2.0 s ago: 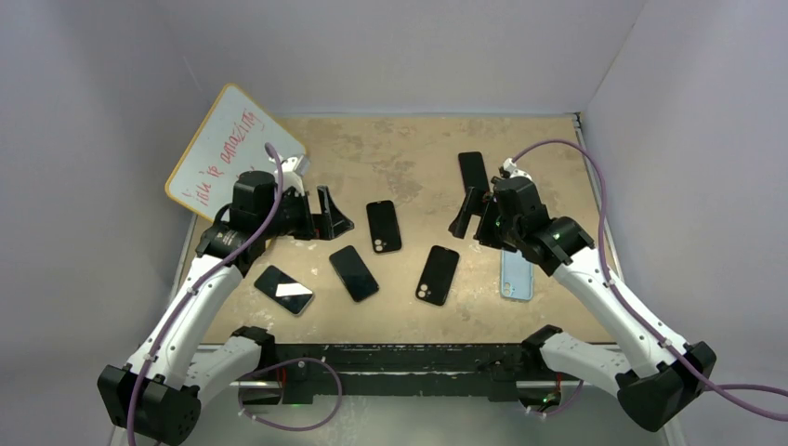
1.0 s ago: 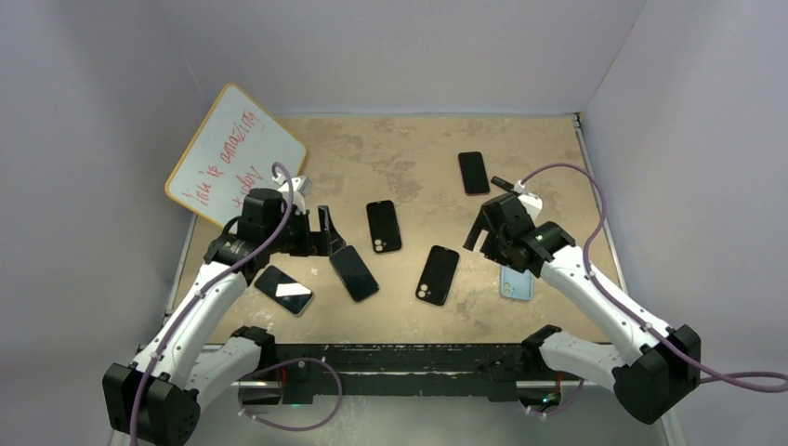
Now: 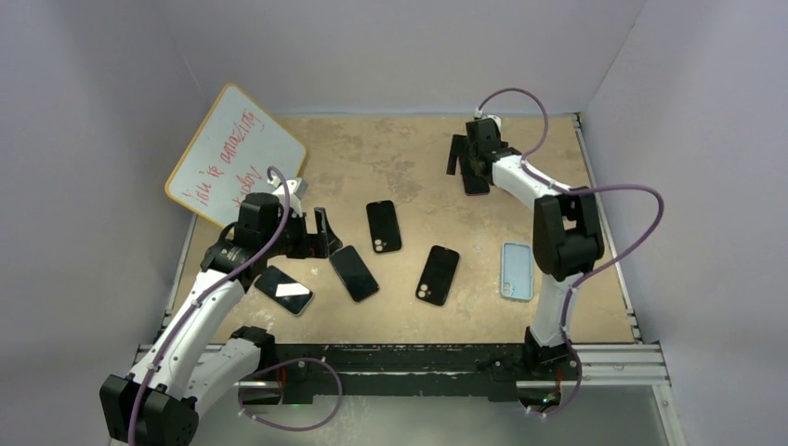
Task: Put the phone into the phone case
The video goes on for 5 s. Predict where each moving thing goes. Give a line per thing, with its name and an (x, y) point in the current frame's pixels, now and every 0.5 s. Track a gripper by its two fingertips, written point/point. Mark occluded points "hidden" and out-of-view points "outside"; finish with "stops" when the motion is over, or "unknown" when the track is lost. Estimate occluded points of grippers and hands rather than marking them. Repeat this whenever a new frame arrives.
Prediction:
black phone with purple edge: (474, 172) (474, 172) (474, 172) (471, 178) (462, 202) (469, 229) (476, 243) (477, 243) (474, 243) (469, 243) (472, 249)
robot's left gripper: (309, 242)/(341, 243) (310, 243)/(341, 244) (310, 243)/(341, 244) (310, 243)/(341, 244) (312, 248)/(342, 247) (323, 252)/(349, 248) (320, 249)/(346, 243) (334, 253)/(358, 250) (335, 249)/(359, 247) (336, 243)/(359, 240) (360, 227)/(379, 226)
robot's right gripper: (456, 169)/(487, 173) (460, 161)/(490, 162) (457, 165)/(486, 167) (461, 171)/(484, 172) (449, 193)/(473, 194) (461, 222)/(485, 225) (465, 232)/(489, 235) (469, 229)/(490, 233) (460, 234)/(492, 238) (455, 235)/(482, 237) (459, 238)/(483, 239)

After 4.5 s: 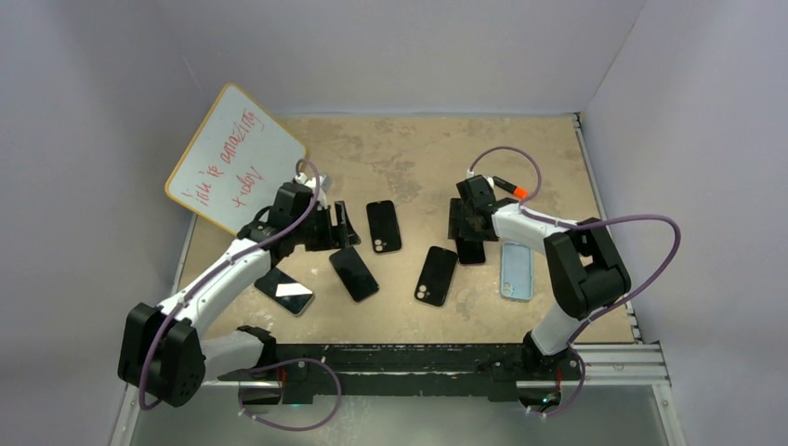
black phone with purple edge: (469, 243) (472, 249) (476, 256) (479, 262) (479, 262) (479, 262) (479, 261) (471, 254) (465, 248) (448, 238) (428, 230)
black phone case: (384, 227) (387, 232) (389, 236) (391, 241) (395, 242) (398, 242) (404, 242) (404, 247) stops
second black phone case: (436, 276) (436, 276) (436, 276) (436, 276) (436, 276) (436, 276) (436, 276) (436, 289) (436, 299) stops
robot's left gripper: (337, 242)/(359, 240) (360, 227)/(379, 226) (370, 225)/(378, 225) (384, 230)/(385, 230) (388, 213)/(399, 226) (365, 234)/(381, 236) (370, 242)/(382, 243) (378, 239)/(379, 240) (381, 230)/(384, 233) (340, 173)/(374, 184) (290, 217)/(328, 224)
robot's right gripper: (456, 235)/(482, 237) (459, 238)/(483, 239) (463, 250)/(487, 251) (466, 251)/(490, 253) (464, 251)/(489, 255) (465, 249)/(490, 252) (465, 249)/(490, 252) (458, 244)/(482, 245) (451, 243)/(474, 241) (438, 240)/(461, 235) (411, 231)/(428, 214)

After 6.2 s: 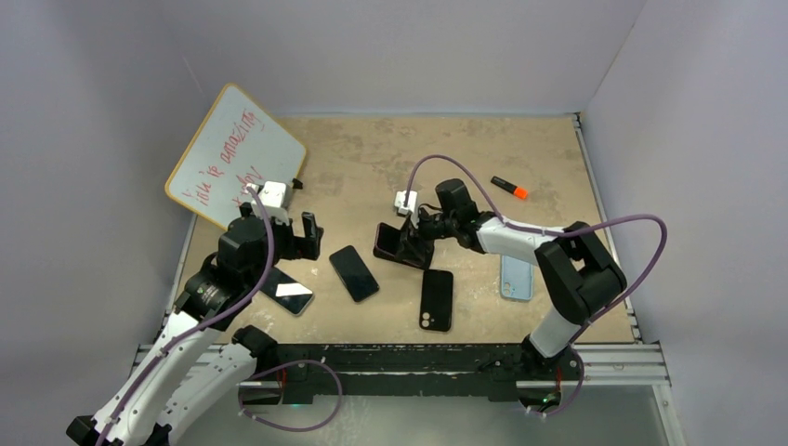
robot's left gripper: (283, 222)/(322, 229) (282, 222)/(322, 229) (338, 231)/(362, 233) (380, 219)/(394, 221) (393, 229)/(395, 230) (395, 224)/(397, 224) (393, 223)/(395, 224) (393, 224)/(395, 225) (395, 224)/(398, 224) (397, 225)/(400, 225) (389, 227)/(401, 227)
robot's right gripper: (396, 253)/(400, 232) (401, 253)/(406, 231) (404, 251)/(412, 230) (406, 251)/(414, 230) (406, 252)/(415, 231) (405, 241)/(420, 218) (430, 237)/(448, 240) (440, 248)/(452, 255) (435, 249)/(444, 254) (435, 248)/(443, 254) (437, 243)/(454, 253)

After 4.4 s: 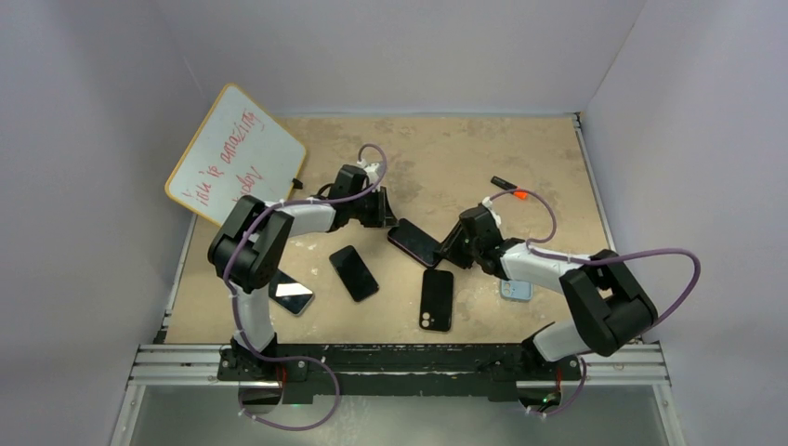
robot's left gripper: (397, 225)/(400, 225) (390, 228)/(402, 228) (384, 248)/(396, 246) (395, 246)/(400, 245) (405, 230)/(408, 229) (396, 237)/(403, 236) (403, 239)/(406, 239) (397, 245)/(402, 244) (400, 246)/(403, 246) (393, 248)/(396, 248) (392, 247)/(395, 246)
robot's right gripper: (435, 249)/(443, 254) (437, 243)/(452, 253) (435, 230)/(456, 233) (430, 243)/(443, 243) (433, 244)/(440, 246) (426, 249)/(430, 251) (428, 247)/(430, 248) (418, 238)/(432, 244) (413, 232)/(426, 239) (405, 228)/(414, 235) (412, 243)/(415, 244)

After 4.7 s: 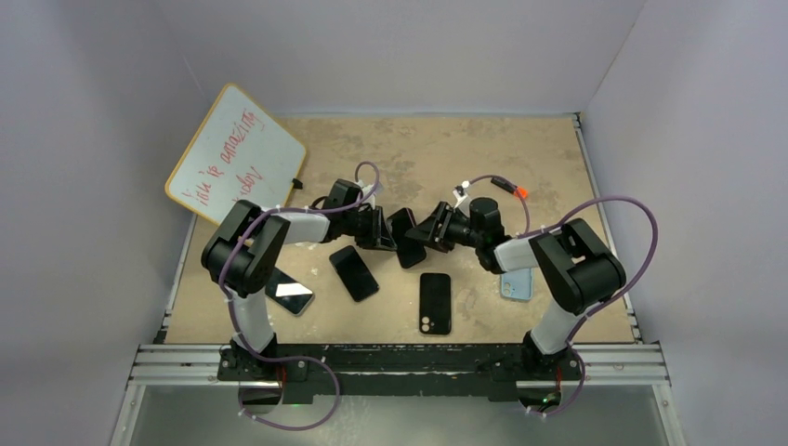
black phone with purple edge: (406, 238) (407, 240) (409, 223) (403, 224) (396, 227) (391, 229) (390, 231) (389, 233) (386, 227) (384, 221) (385, 212)
black phone case: (406, 238) (407, 240) (409, 223) (403, 224) (396, 227) (391, 229) (390, 231) (389, 233) (386, 227) (384, 221) (385, 212)
robot's left gripper: (393, 248)/(396, 247) (388, 243)/(393, 243) (348, 197)/(367, 196) (360, 193)/(367, 198) (365, 191)/(366, 194) (368, 198)/(368, 199) (372, 203)/(372, 204) (373, 201)/(374, 205) (372, 200)/(373, 201) (369, 200)/(373, 206) (372, 210)/(374, 217)
robot's right gripper: (406, 234)/(414, 239) (413, 244)/(413, 244) (417, 226)/(417, 226) (415, 232)/(415, 232) (405, 238)/(405, 238) (401, 236)/(401, 236) (399, 233)/(399, 231) (395, 226)/(395, 226) (390, 218)/(391, 216) (392, 216)/(392, 216) (395, 203)/(395, 203)

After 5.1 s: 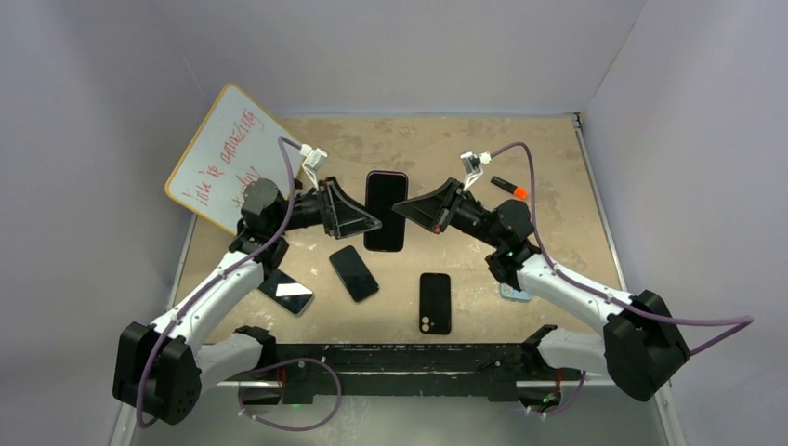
black phone with purple edge: (385, 211) (388, 218) (387, 228) (386, 231) (384, 232) (385, 219) (385, 217) (385, 215) (386, 224) (388, 236) (389, 246)
black phone case: (385, 211) (388, 218) (387, 228) (386, 231) (384, 232) (385, 219) (385, 217) (385, 215) (386, 224) (388, 236) (389, 246)
robot's left gripper: (379, 216)/(381, 222) (385, 226)/(386, 228) (384, 236)/(384, 238) (381, 239)/(382, 241) (382, 237)/(382, 238) (383, 225)/(384, 226) (384, 220)/(384, 222) (384, 220)/(384, 221) (376, 209)/(381, 214) (379, 206)/(382, 209) (374, 209)/(376, 210)
robot's right gripper: (395, 204)/(395, 204) (397, 212)/(399, 208) (395, 205)/(399, 200) (400, 208)/(400, 207) (403, 230)/(408, 224) (403, 226)/(404, 225) (396, 227)/(397, 225) (390, 234)/(390, 233) (396, 253)/(396, 253) (400, 264)/(400, 263) (396, 263)/(396, 263)

